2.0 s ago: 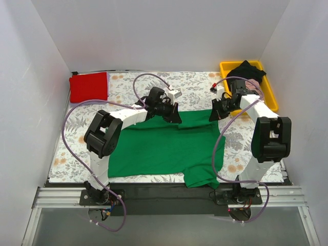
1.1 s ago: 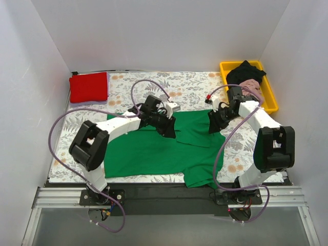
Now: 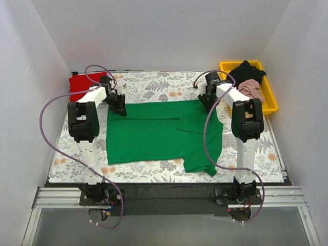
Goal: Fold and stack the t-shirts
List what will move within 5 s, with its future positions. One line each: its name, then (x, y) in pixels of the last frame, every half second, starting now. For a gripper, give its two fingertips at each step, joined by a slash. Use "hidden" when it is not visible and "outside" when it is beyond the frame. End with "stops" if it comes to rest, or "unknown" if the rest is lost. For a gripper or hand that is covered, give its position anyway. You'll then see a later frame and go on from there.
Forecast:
green t-shirt: (166, 133) (165, 125) stops
robot's left gripper: (124, 115)/(126, 115) (125, 106)/(129, 106) (123, 116)/(128, 118) (123, 120)/(127, 122) (123, 121)/(127, 123) (123, 122)/(128, 123) (123, 122)/(128, 123) (123, 125)/(127, 126) (120, 130)/(126, 131) (117, 133)/(123, 135) (114, 146)/(116, 151)
robot's right gripper: (208, 112)/(210, 110) (206, 103)/(212, 99) (209, 138)/(211, 134) (205, 155)/(206, 152) (195, 162)/(195, 158) (208, 145)/(209, 143) (204, 155)/(204, 153) (201, 160)/(202, 157) (212, 146)/(214, 141) (213, 147)/(214, 145) (214, 146)/(214, 146)

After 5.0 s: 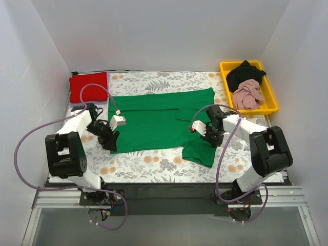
robot's left gripper: (114, 145)/(117, 150) (113, 146)/(114, 152) (115, 151)/(116, 154) (114, 155)/(114, 156) (110, 138)/(110, 138) (111, 130)/(112, 131) (112, 124)/(112, 125) (111, 122)/(112, 122) (112, 122)/(112, 123) (112, 123)/(112, 124) (110, 122)/(112, 126)
robot's right gripper: (214, 146)/(214, 146) (214, 147)/(214, 147) (214, 147)/(214, 147) (216, 150)/(216, 150) (217, 138)/(217, 138) (214, 121)/(214, 121) (211, 114)/(211, 114) (211, 113)/(211, 113) (210, 111)/(210, 111) (209, 110)/(209, 110) (208, 110)/(210, 107)

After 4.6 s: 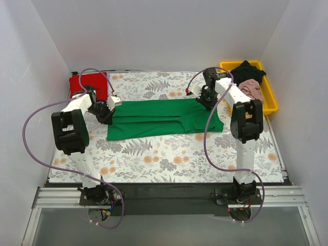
robot's left gripper: (112, 123)/(112, 124) (109, 122)/(112, 125) (111, 122)/(116, 124) (113, 135)/(118, 136) (111, 138)/(114, 139) (113, 133)/(118, 136) (170, 128)/(171, 139) (182, 138)/(181, 148) (187, 135)/(186, 143) (187, 138)/(187, 140) (188, 129)/(188, 130)
robot's right gripper: (209, 110)/(209, 110) (209, 110)/(211, 106) (223, 118)/(226, 116) (219, 130)/(221, 129) (224, 136)/(224, 136) (224, 138)/(227, 136) (215, 130)/(219, 128) (212, 134)/(216, 133) (212, 134)/(214, 134) (213, 134)/(213, 134) (211, 122)/(211, 122)

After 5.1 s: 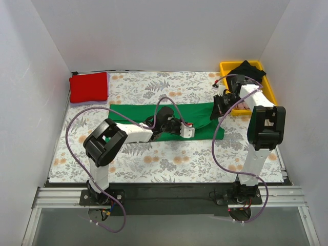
robot's left gripper: (187, 125)/(187, 126) (182, 116)/(182, 117) (181, 111)/(181, 112) (179, 113)/(179, 114) (177, 109)/(178, 113) (170, 104)/(172, 107) (176, 106)/(178, 110) (178, 107)/(180, 111) (179, 110)/(179, 111) (177, 110)/(177, 111) (176, 108)/(178, 111)
robot's right gripper: (211, 119)/(211, 119) (207, 113)/(207, 113) (207, 107)/(207, 107) (206, 109)/(206, 109) (205, 107)/(205, 107) (203, 104)/(203, 104) (203, 104)/(203, 104) (202, 103)/(202, 103) (202, 103)/(202, 103) (201, 103)/(201, 103) (199, 104)/(201, 104)

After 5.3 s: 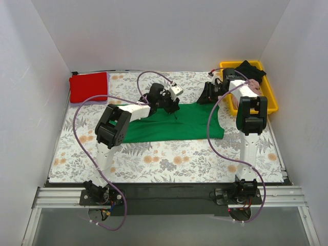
robot's left gripper: (177, 105)/(180, 108) (178, 101)/(181, 104) (178, 102)/(181, 105) (177, 102)/(180, 104) (177, 102)/(180, 105) (175, 102)/(178, 105) (168, 102)/(171, 105) (151, 103)/(154, 105) (134, 114)/(137, 115) (129, 132)/(132, 134) (138, 125)/(141, 127)
robot's right gripper: (197, 102)/(200, 103) (200, 96)/(204, 95) (200, 99)/(204, 98) (197, 101)/(200, 101) (198, 101)/(198, 101) (193, 102)/(193, 102) (186, 118)/(186, 118) (191, 114)/(193, 114) (201, 122)/(203, 120) (194, 96)/(196, 94) (194, 67)/(199, 63)

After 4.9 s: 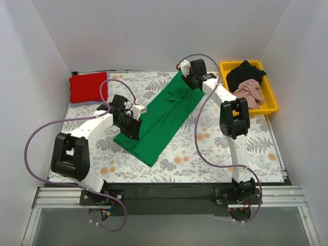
green t-shirt: (162, 118) (162, 118) (165, 132) (167, 139) (168, 138) (169, 127) (170, 118) stops
robot's left gripper: (136, 138)/(138, 139) (139, 122)/(141, 124) (142, 141)/(143, 143) (159, 139)/(160, 140) (154, 130)/(156, 130) (156, 117)/(157, 117) (151, 106)/(155, 106) (143, 107)/(153, 116) (146, 144)/(152, 145) (149, 147)/(155, 147) (148, 150)/(155, 150)
robot's right gripper: (192, 85)/(196, 81) (192, 75)/(199, 69) (193, 107)/(200, 102) (190, 112)/(190, 112) (185, 123)/(185, 123) (182, 106)/(182, 106) (179, 99)/(186, 94) (189, 125)/(191, 120) (178, 153)/(181, 148) (172, 157)/(174, 152) (174, 156)/(175, 155)

